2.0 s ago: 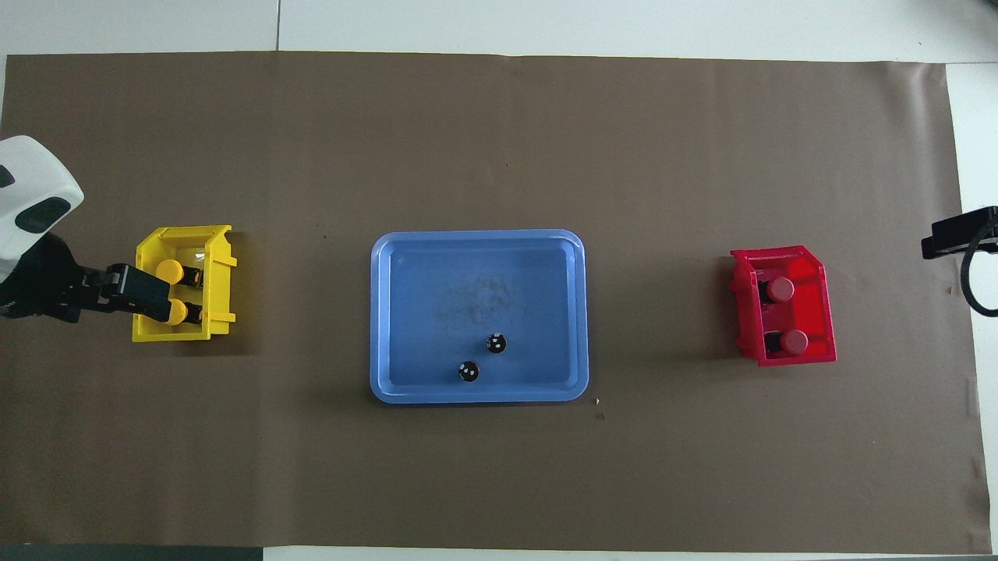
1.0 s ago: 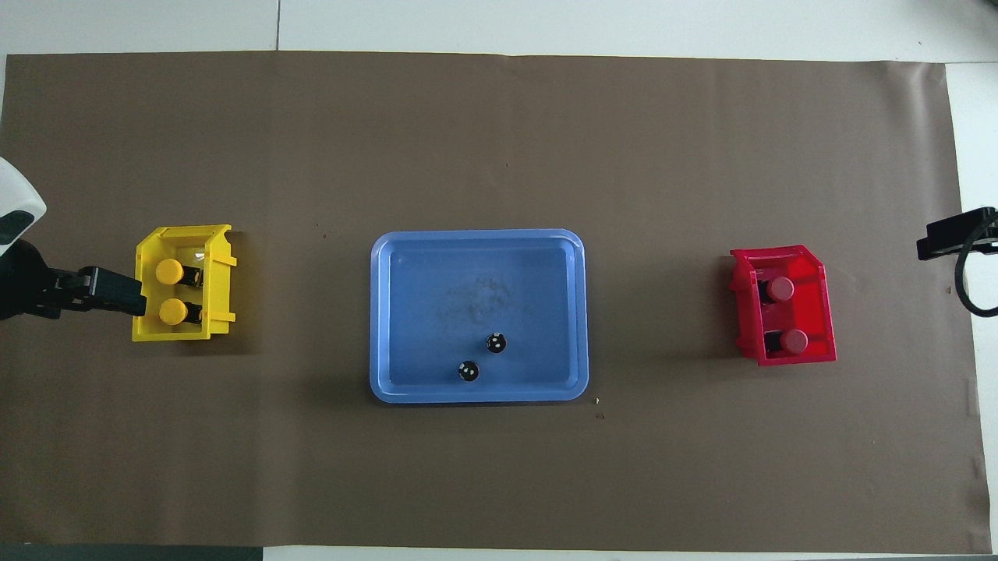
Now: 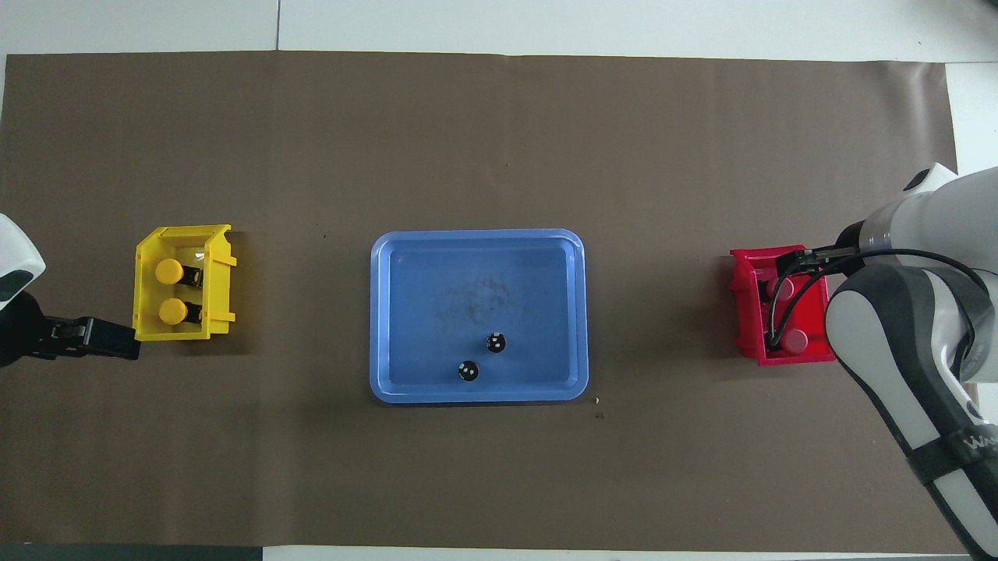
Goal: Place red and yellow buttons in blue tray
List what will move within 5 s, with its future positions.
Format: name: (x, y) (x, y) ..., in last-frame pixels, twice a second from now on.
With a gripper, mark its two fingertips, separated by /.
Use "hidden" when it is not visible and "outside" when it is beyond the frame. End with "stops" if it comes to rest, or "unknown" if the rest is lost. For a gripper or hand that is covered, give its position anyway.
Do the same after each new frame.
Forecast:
yellow button: (179, 312) (179, 312) (179, 312) (179, 312) (179, 312) (179, 312) (179, 312) (179, 312) (173, 312) (135, 317) (238, 313)
red button: (777, 290) (777, 290) (777, 290) (777, 290) (777, 290) (777, 288) (759, 272) (638, 254) hidden hidden hidden
robot's left gripper: (130, 349)/(52, 350) (138, 322)/(65, 324) (165, 307)/(103, 313) (173, 298)/(127, 302) (181, 300)/(136, 304) (185, 305)/(140, 309) (190, 305)/(148, 309) (188, 308)/(157, 311) (180, 309)/(154, 311) (116, 312)/(83, 315) (248, 305)/(216, 308)
robot's right gripper: (833, 265)/(783, 269) (809, 276)/(763, 280) (802, 277)/(761, 282) (797, 281)/(761, 285) (789, 282)/(763, 286) (788, 278)/(762, 283) (798, 260)/(770, 266) (672, 242)/(642, 243) (523, 283)/(496, 281) (493, 298)/(468, 295) (501, 291)/(475, 289)

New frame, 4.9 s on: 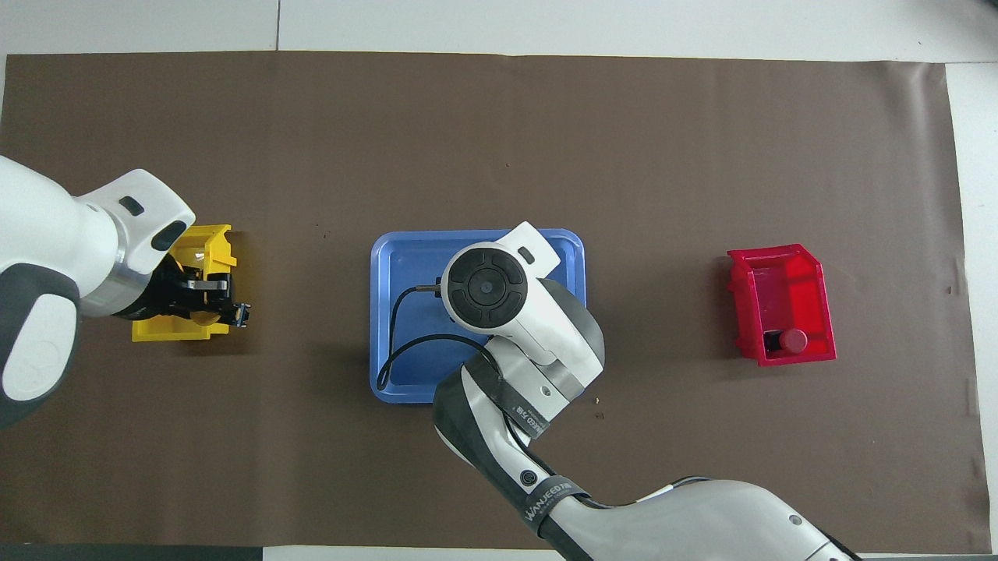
yellow button: (217, 313) (337, 310) (383, 300) (408, 298) (432, 298) (442, 299) stops
robot's left gripper: (222, 306)/(189, 309) (348, 300)/(318, 307) (390, 290)/(362, 296) (428, 284)/(402, 289) (439, 290)/(414, 293) (450, 294)/(424, 297) (451, 293)/(424, 296) (458, 291)/(424, 295) (428, 271)/(389, 282) (248, 281)/(197, 284) (158, 276)/(107, 279)
robot's right gripper: (500, 291)/(475, 289) (514, 287)/(469, 283) (646, 230)/(589, 231) (775, 253)/(725, 256) (780, 289)/(736, 292) (792, 300)/(751, 304) (799, 300)/(758, 305) (814, 314)/(777, 316) (809, 330)/(774, 332) (806, 341)/(771, 343) (799, 344)/(773, 346)

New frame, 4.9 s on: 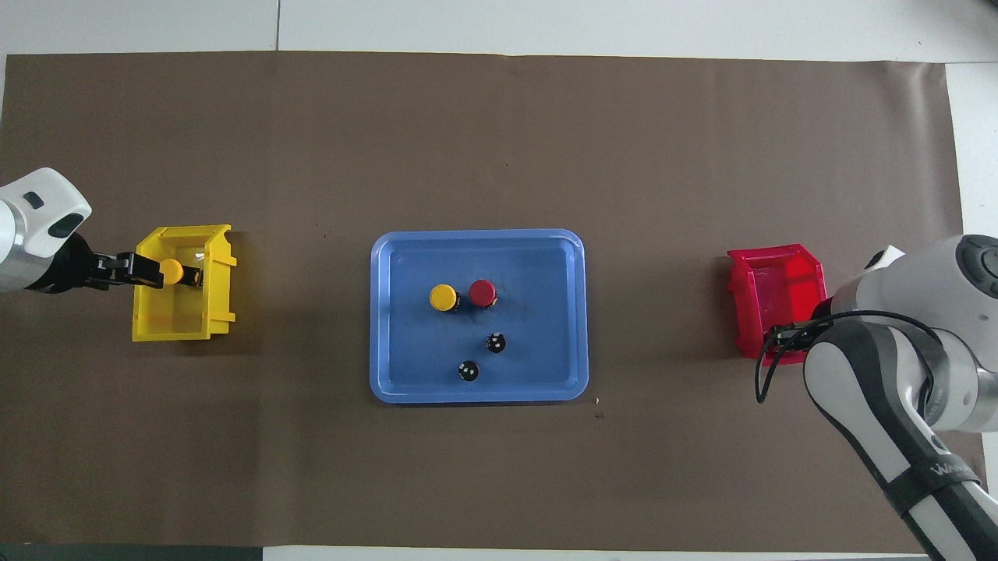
yellow button: (178, 273) (178, 273) (178, 273) (178, 273) (157, 270) (189, 274) (272, 285) (330, 274) (370, 282) (398, 291) (398, 296)
red button: (788, 341) (798, 329) (780, 273) hidden hidden hidden (546, 265) stops
robot's left gripper: (156, 280)/(104, 282) (169, 268)/(129, 270) (183, 267)/(145, 270) (180, 266)/(153, 269) (163, 266)/(137, 268) (158, 262)/(127, 266) (282, 273)/(250, 278) (339, 262)/(310, 266) (379, 271)/(352, 273) (406, 282)/(380, 284) (406, 288)/(381, 290)
robot's right gripper: (799, 344)/(773, 346) (810, 333)/(784, 335) (776, 271)/(744, 273) (561, 274)/(533, 271) (553, 270)/(527, 267) (558, 277)/(529, 274) (606, 245)/(546, 236) (821, 213)/(740, 201) outside/(920, 239) outside/(928, 255) outside/(928, 240)

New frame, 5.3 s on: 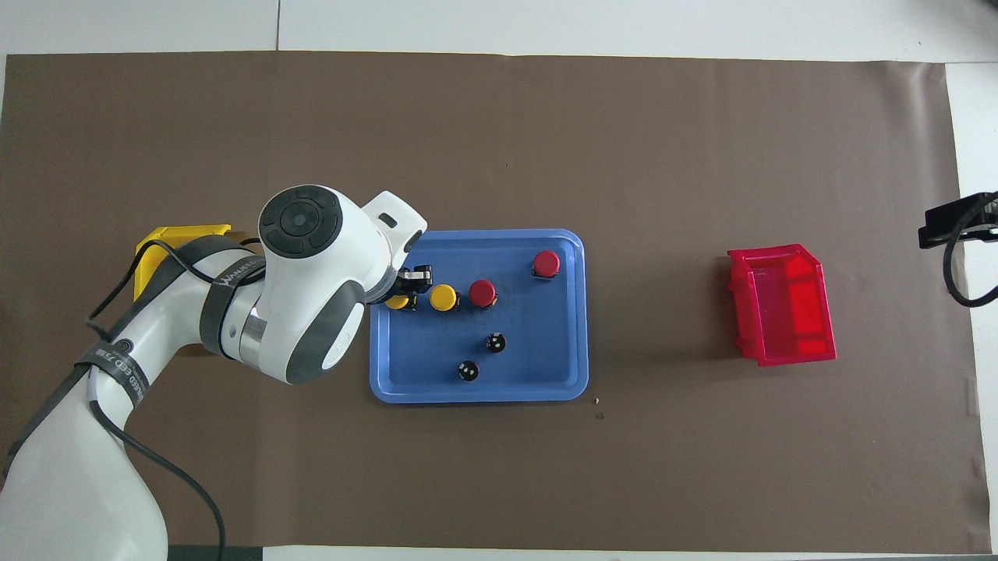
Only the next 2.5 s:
robot's left gripper: (408, 289)/(383, 292) (415, 287)/(376, 292) (389, 265)/(343, 273) (264, 229)/(190, 246) (175, 239)/(96, 246) (122, 255)/(39, 257)

